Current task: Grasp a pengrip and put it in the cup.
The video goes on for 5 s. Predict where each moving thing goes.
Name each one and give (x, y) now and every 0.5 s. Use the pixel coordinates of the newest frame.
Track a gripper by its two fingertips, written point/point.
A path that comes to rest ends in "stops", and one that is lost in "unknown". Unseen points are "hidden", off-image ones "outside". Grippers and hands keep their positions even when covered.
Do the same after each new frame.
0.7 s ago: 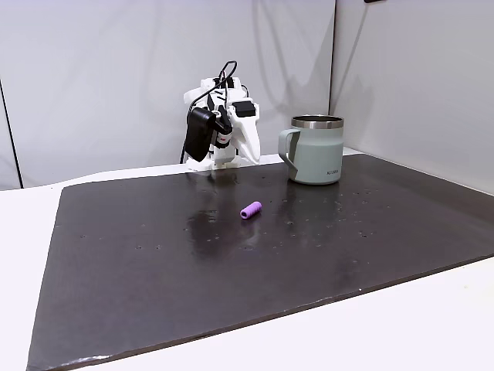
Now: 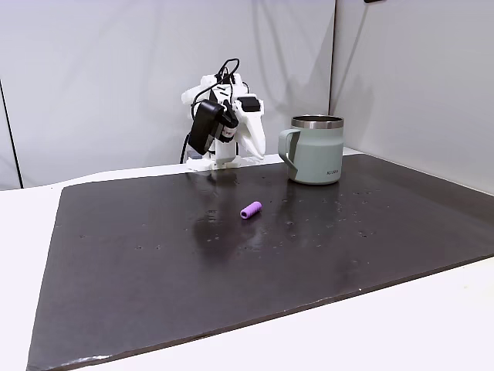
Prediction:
purple pen grip: (251, 210) (251, 210) (251, 210) (251, 210) (251, 210) (251, 210) (247, 209) (242, 193) (260, 147) (296, 95) (310, 99)
white robot gripper: (259, 158)/(262, 158) (244, 130)/(249, 130) (238, 132)/(250, 132) (237, 154)/(261, 154) (237, 178)/(265, 181) (235, 199)/(262, 207) (232, 209)/(250, 215) (235, 197)/(242, 198) (253, 150)/(260, 151) (289, 98)/(299, 96) (305, 104)/(315, 102)

